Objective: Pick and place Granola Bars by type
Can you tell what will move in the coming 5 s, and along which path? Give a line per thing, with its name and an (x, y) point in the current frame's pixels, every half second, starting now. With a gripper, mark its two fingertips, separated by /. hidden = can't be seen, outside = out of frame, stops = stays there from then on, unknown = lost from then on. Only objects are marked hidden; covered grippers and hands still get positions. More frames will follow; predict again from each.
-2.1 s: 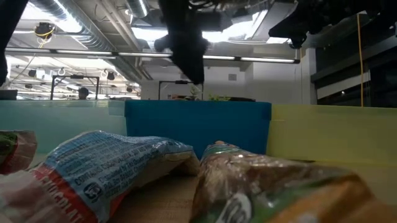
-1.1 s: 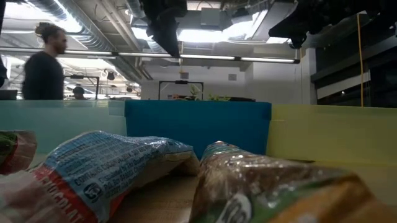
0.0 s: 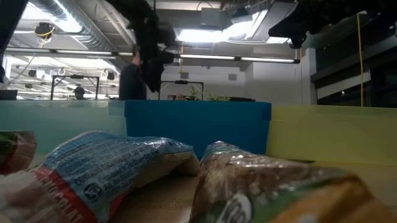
green and white granola bar: hidden hidden hidden hidden hidden hidden (150, 71) (167, 22) (181, 4) (187, 1) (191, 0)
robot's left gripper: (154, 92)/(158, 92) (151, 117)/(156, 117) (150, 130)/(155, 131) (149, 137)/(152, 138) (146, 138)/(147, 138) (141, 118)/(141, 118) (150, 72)/(150, 72) (168, 25)/(168, 25) outside outside outside
robot's right gripper: (269, 34)/(268, 36) (269, 35)/(268, 36) (269, 35)/(268, 36) (269, 35)/(268, 36) (269, 35)/(268, 36) (269, 35)/(268, 36) (268, 32)/(267, 34) outside/(261, 1) outside outside outside

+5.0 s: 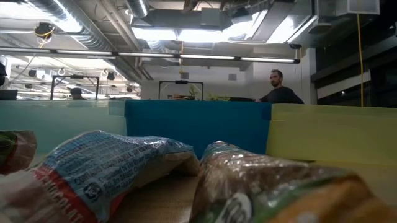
green and white granola bar: (191, 0) (192, 0) (192, 0) (205, 0) (224, 2) (251, 13) (275, 33) (287, 60) (293, 83) (299, 104) (301, 117)
robot's right gripper: outside outside outside outside outside (263, 1)/(263, 3) (271, 3)/(271, 5) (281, 41)/(280, 43) (286, 64)/(285, 65) (293, 92)/(293, 93) (295, 99)/(294, 100)

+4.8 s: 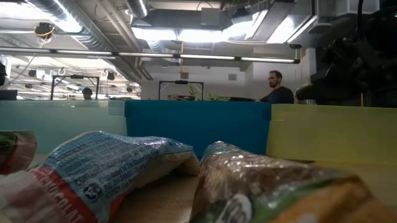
green and white granola bar: (301, 116) (301, 118) (301, 118) (304, 149) stops
robot's right gripper: (294, 98)/(294, 99) (295, 99)/(294, 101) (294, 96)/(293, 99) (295, 95)/(293, 100) (292, 85)/(289, 93) (289, 72)/(285, 78) (289, 56)/(285, 62) (310, 20)/(309, 28) (304, 26)/(303, 33) (292, 29)/(292, 32) (287, 50)/(287, 52)

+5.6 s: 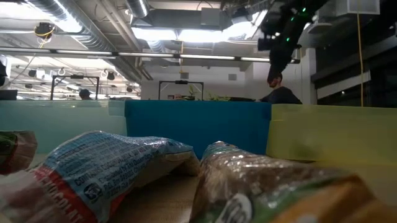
blue granola bar: hidden hidden hidden hidden hidden hidden hidden hidden (283, 90) (294, 63) (286, 24)
robot's right gripper: (267, 80)/(268, 81) (264, 103)/(264, 105) (263, 119)/(264, 121) (265, 134)/(266, 133) (268, 142)/(268, 141) (268, 142)/(268, 142) (263, 127)/(263, 127) (267, 103)/(267, 103) (273, 93)/(273, 94) (282, 65)/(282, 66) (272, 7)/(272, 8)

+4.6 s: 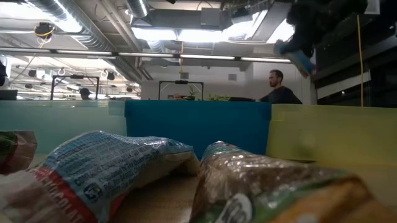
blue granola bar: (296, 58) (283, 15) (260, 8) (237, 19) (227, 44) (224, 58) (221, 72) (205, 90) hidden hidden hidden
robot's left gripper: (174, 3)/outside (175, 3)/outside (175, 2)/outside outside outside stops
robot's right gripper: (281, 53)/(281, 54) outside/(268, 1) outside (222, 4)/(222, 5) (210, 38)/(209, 39) (215, 56)/(215, 57) (210, 76)/(210, 77) (195, 97)/(194, 97) (193, 131)/(193, 131) (190, 143)/(190, 143) (190, 144)/(190, 143)

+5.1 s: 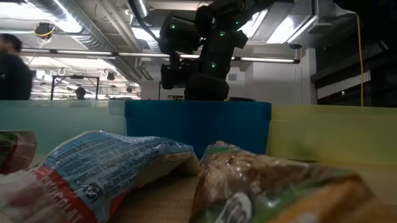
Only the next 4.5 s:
robot's right gripper: (190, 144)/(191, 142) (196, 101)/(199, 98) (247, 91)/(247, 88) (282, 105)/(280, 101) (280, 116)/(278, 113) (282, 128)/(279, 126) (291, 131)/(287, 131) (294, 132)/(292, 132) (296, 143)/(294, 144) (293, 142)/(293, 142)

